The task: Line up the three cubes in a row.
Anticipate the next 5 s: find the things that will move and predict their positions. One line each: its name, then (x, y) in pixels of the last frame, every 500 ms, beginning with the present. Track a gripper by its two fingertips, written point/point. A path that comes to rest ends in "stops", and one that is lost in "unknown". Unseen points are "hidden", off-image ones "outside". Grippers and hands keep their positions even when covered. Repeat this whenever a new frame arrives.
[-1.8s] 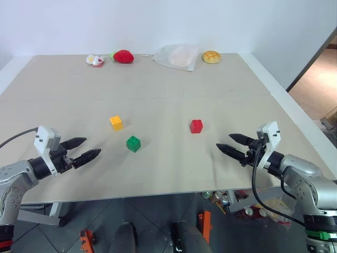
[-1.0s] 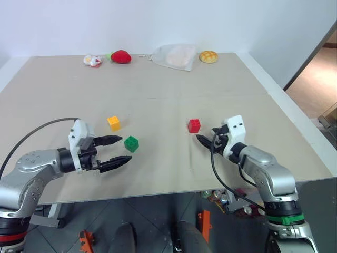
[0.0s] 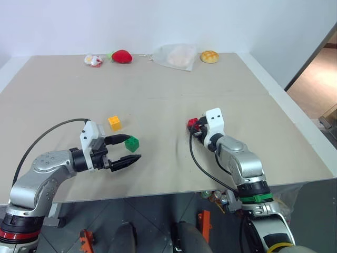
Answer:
red cube: (193, 125) (190, 141) (185, 140) (184, 148) (182, 146) stops
green cube: (132, 144) (133, 144) (127, 145) (125, 146) (125, 146) (127, 146) (126, 146) (128, 148) (140, 149) (157, 148) (159, 147)
yellow cube: (114, 123) (115, 123) (108, 124) stops
left gripper: (131, 137)/(142, 155) (125, 135)/(134, 154) (105, 146)/(113, 162) (99, 153)/(108, 170) (101, 151)/(111, 168) (106, 152)/(117, 167) (113, 147)/(125, 160) (124, 146)/(134, 154) (140, 146)/(147, 154) (157, 143)/(162, 153) (159, 141)/(164, 153)
right gripper: (197, 122)/(188, 127) (192, 138)/(185, 147) (188, 132)/(183, 146) (185, 141)/(183, 154) (182, 140)/(180, 152) (186, 136)/(186, 154) (197, 122)/(200, 147) (200, 116)/(199, 143) (206, 119)/(200, 144) (219, 121)/(210, 144) (226, 122)/(214, 144)

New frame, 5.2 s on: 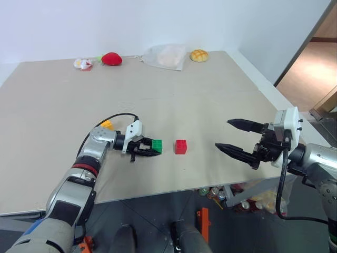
yellow cube: (106, 126) (108, 125) (106, 126) (106, 126) (108, 125) (109, 125) (110, 125) (115, 125) (126, 145) (132, 149) (131, 148)
left gripper: (156, 141)/(161, 153) (158, 141)/(162, 157) (147, 140)/(148, 161) (109, 129)/(119, 143) (86, 129)/(101, 138) (95, 127)/(107, 135) (103, 126)/(113, 132) (114, 125)/(122, 131) (125, 143)/(130, 152) (131, 146)/(136, 156) (127, 145)/(130, 156)
right gripper: (226, 122)/(215, 144) (226, 117)/(215, 140) (226, 113)/(215, 137) (205, 110)/(194, 132) (186, 107)/(175, 127) (185, 110)/(174, 131) (184, 113)/(173, 135) (184, 114)/(174, 137) (198, 126)/(191, 149) (201, 126)/(193, 148) (201, 125)/(193, 148)

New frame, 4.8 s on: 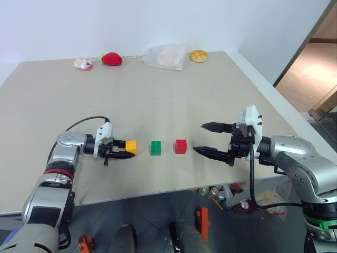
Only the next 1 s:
left gripper: (131, 145)/(135, 155) (120, 145)/(122, 158) (108, 146)/(109, 162)

